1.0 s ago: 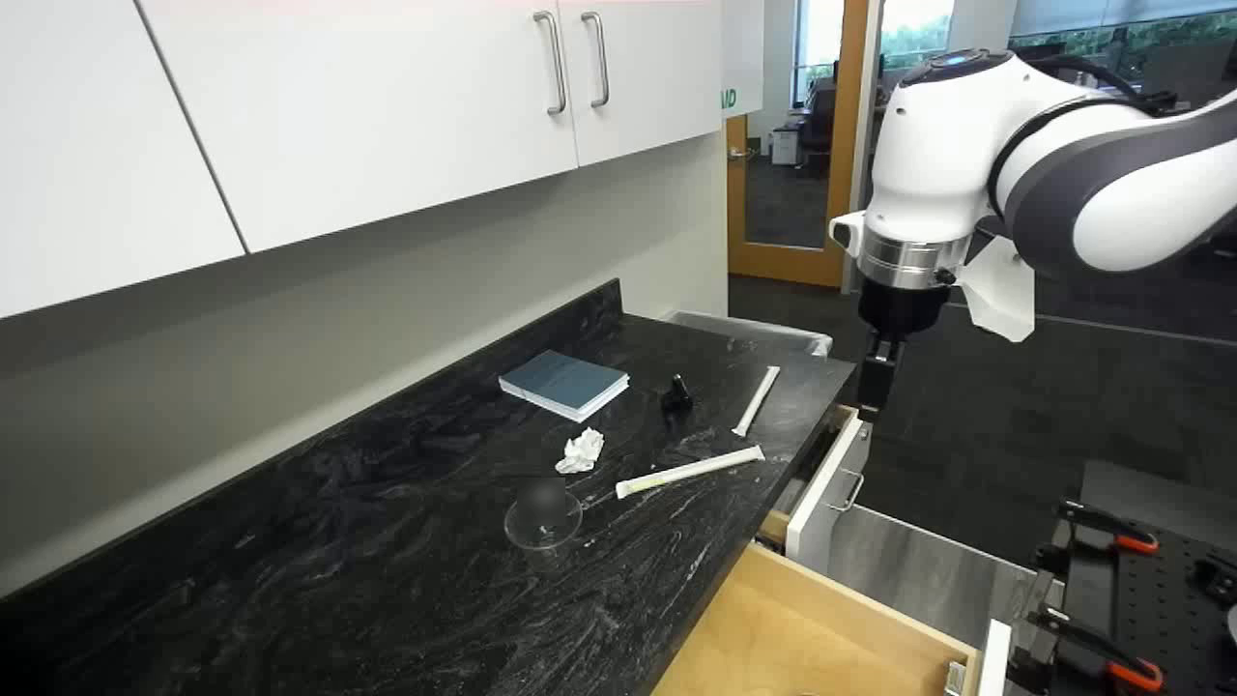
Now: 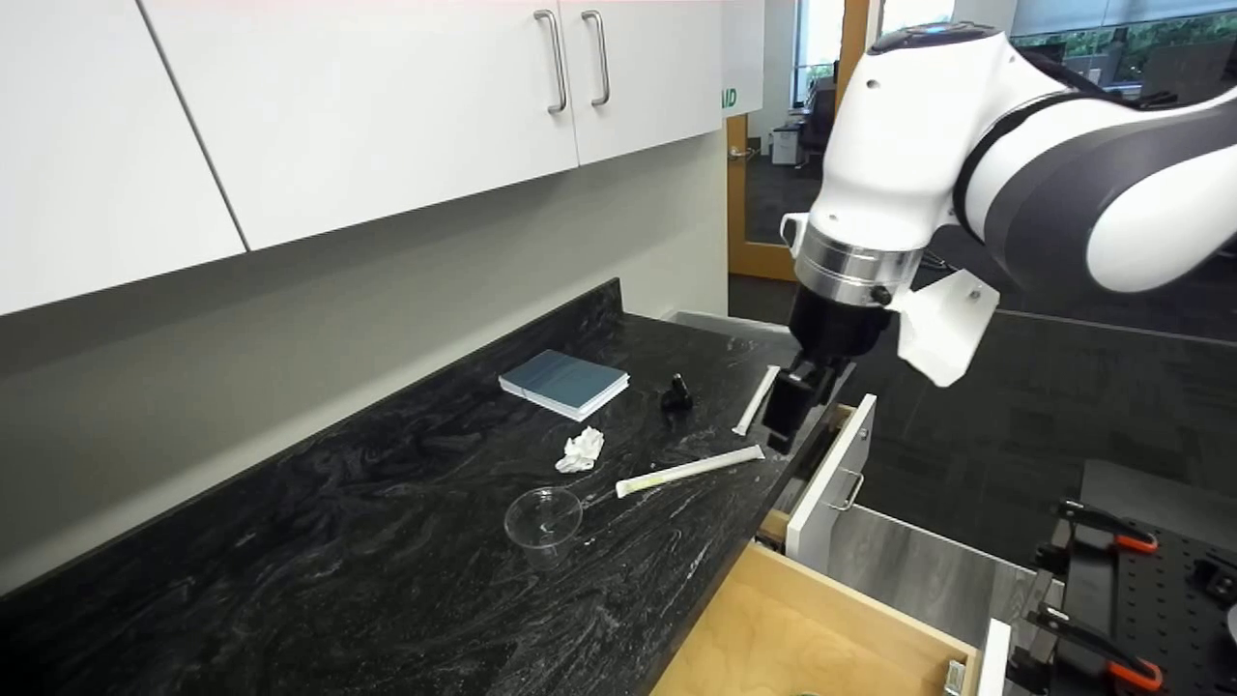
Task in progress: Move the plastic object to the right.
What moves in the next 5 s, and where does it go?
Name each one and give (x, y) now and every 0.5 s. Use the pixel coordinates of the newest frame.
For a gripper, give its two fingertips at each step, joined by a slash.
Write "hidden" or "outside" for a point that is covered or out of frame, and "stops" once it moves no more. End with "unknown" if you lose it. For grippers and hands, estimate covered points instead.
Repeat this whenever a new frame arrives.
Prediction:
clear plastic cup: (545, 530) (545, 530) (545, 530) (545, 530) (545, 530) (545, 530) (549, 532) (542, 522) (582, 470) (632, 408) (673, 363)
gripper: (814, 401)/(779, 446) (705, 409)/(650, 443) (685, 419)/(630, 451) (661, 444)/(607, 475) (622, 475)/(568, 501) (611, 497)/(558, 521) (591, 512)/(570, 523) (571, 510)/(567, 511) (601, 430)/(597, 431) (696, 357)/(693, 357) (694, 367)/(691, 367)

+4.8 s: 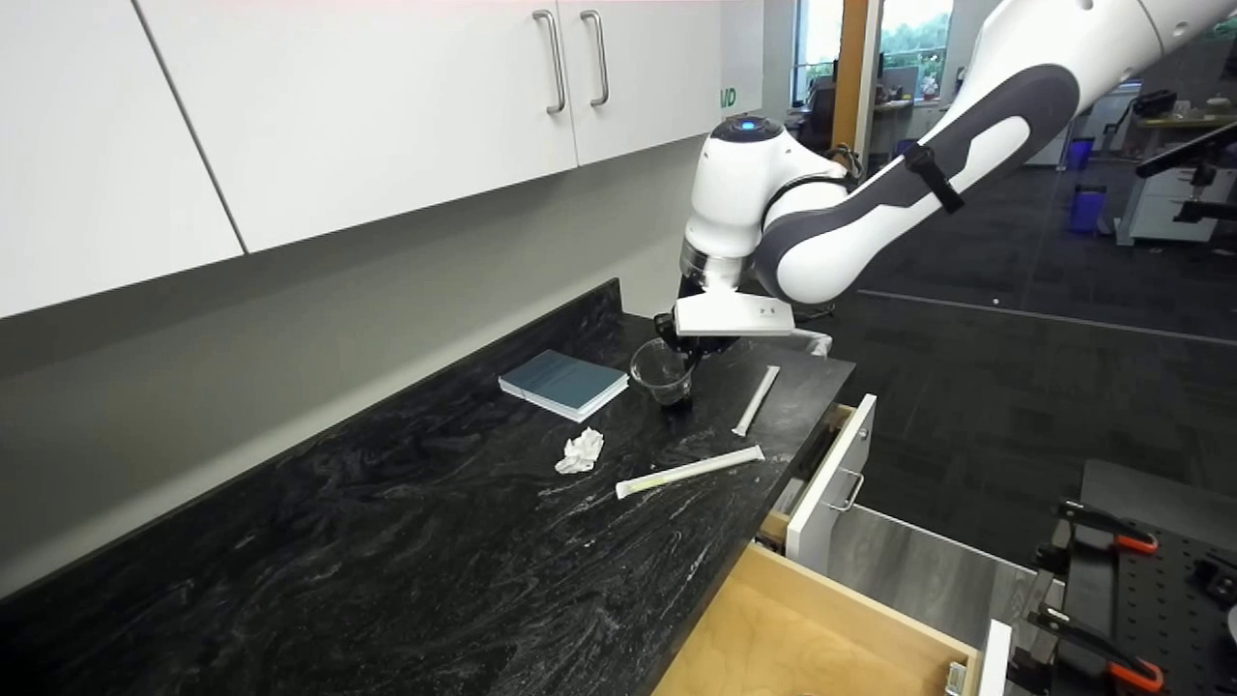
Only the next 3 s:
clear plastic cup: (663, 371) (688, 350) (713, 329) (711, 341) stops
gripper: (691, 366)/(688, 366) (717, 346)/(714, 345) (738, 325)/(736, 325) (728, 350)/(726, 349) (733, 354)/(726, 350) (736, 345)/(708, 326) (757, 325)/(715, 305)

